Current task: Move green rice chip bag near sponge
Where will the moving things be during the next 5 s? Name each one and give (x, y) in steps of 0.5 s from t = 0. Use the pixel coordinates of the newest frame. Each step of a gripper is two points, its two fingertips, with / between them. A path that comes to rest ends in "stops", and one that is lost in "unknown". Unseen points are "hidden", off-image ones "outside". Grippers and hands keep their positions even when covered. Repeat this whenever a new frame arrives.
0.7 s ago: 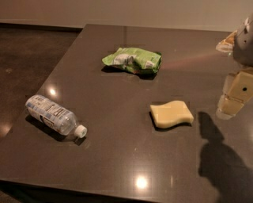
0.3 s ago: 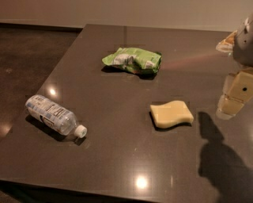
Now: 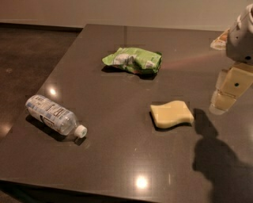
green rice chip bag: (134, 61) (134, 61) (134, 61) (134, 61) (134, 61) (134, 61) (133, 61) (130, 62) (133, 63) (141, 66) (151, 73)
robot gripper: (216, 111)/(213, 46) (190, 94)/(196, 39) (171, 84)/(182, 38) (155, 76)/(171, 39) (145, 75)/(162, 43) (138, 77)/(155, 47) (134, 76)/(147, 54) (135, 72)/(142, 61) (141, 69)/(145, 62) (150, 69)/(154, 63) (161, 75)/(164, 68)

